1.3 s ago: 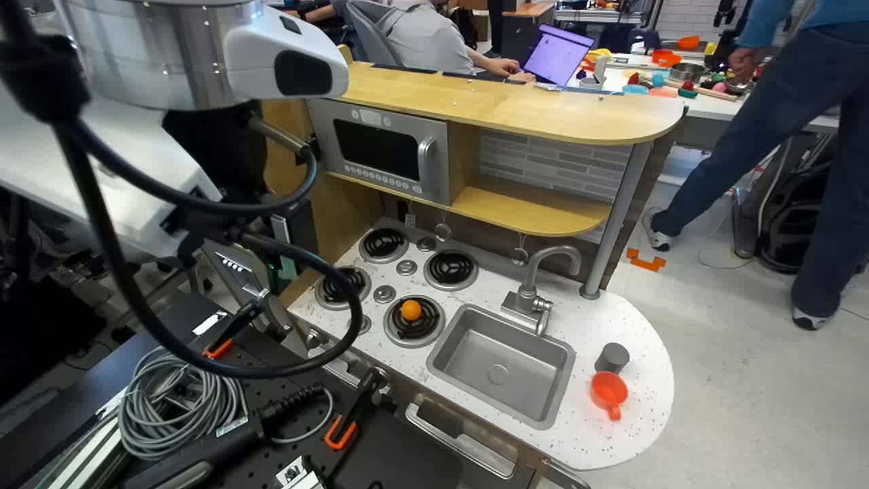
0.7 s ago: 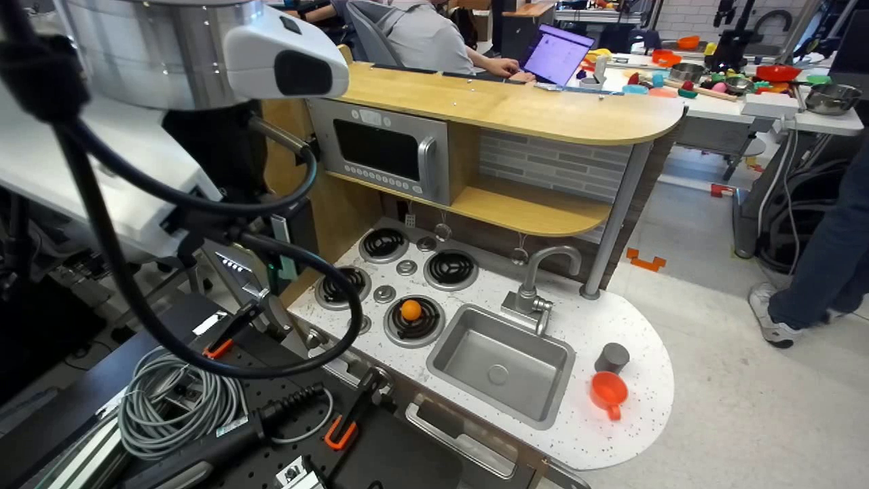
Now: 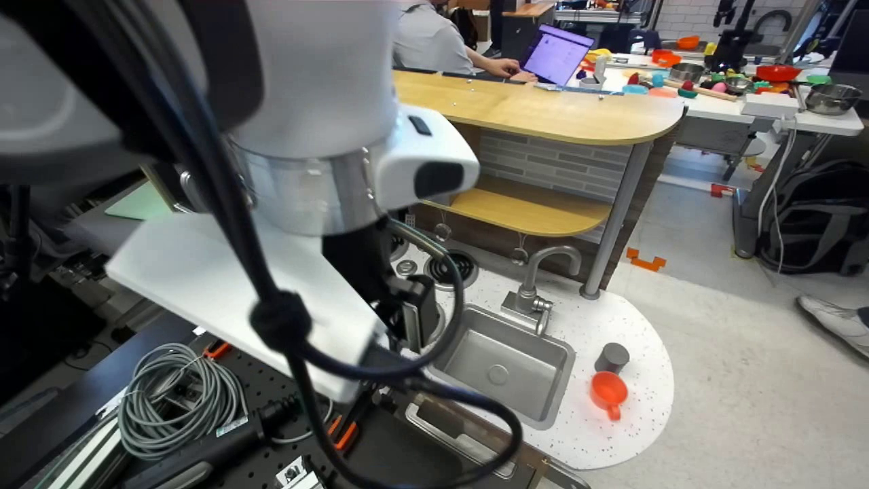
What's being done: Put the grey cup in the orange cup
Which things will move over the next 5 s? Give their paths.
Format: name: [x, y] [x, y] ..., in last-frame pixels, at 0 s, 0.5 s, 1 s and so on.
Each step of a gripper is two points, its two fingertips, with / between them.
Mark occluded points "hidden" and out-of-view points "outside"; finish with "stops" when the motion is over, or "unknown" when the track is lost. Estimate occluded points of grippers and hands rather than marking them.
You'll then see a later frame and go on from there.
gripper: [396, 348]/[319, 313] [518, 477]/[439, 430] outside/[530, 459] [673, 472]/[602, 423] [675, 422]/[612, 382] [671, 383]/[613, 351] [654, 362]/[599, 341] [646, 371]/[592, 353] [637, 373]/[596, 359] [638, 365]/[613, 358] [661, 375]/[633, 367]

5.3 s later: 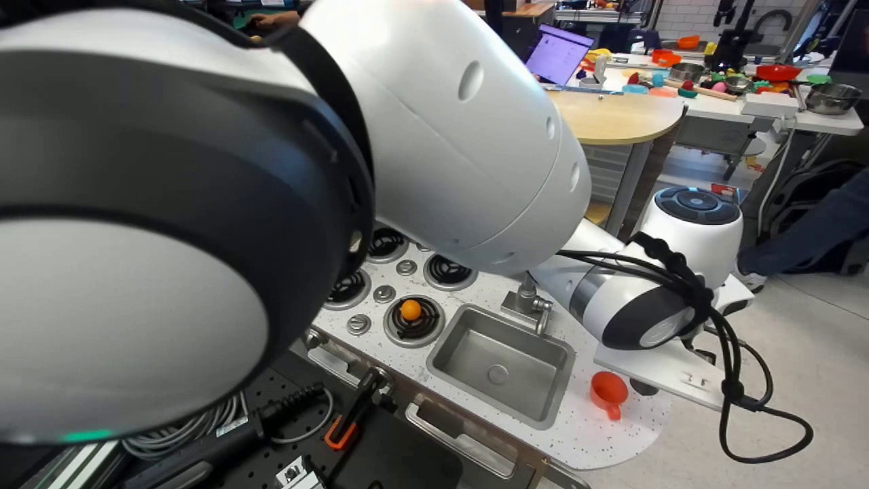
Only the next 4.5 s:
grey cup: [646, 380] [624, 388] [609, 393] [608, 385] [610, 387] [610, 387] hidden hidden hidden hidden
gripper: [663, 382]/[634, 372] [640, 392]/[612, 379] [620, 400]/[593, 387] [620, 385]/[594, 373] [623, 391]/[596, 379] [633, 395]/[599, 379] [654, 415]/[597, 385] [665, 456]/[599, 416] [651, 464]/[575, 418] [629, 436]/[553, 393]

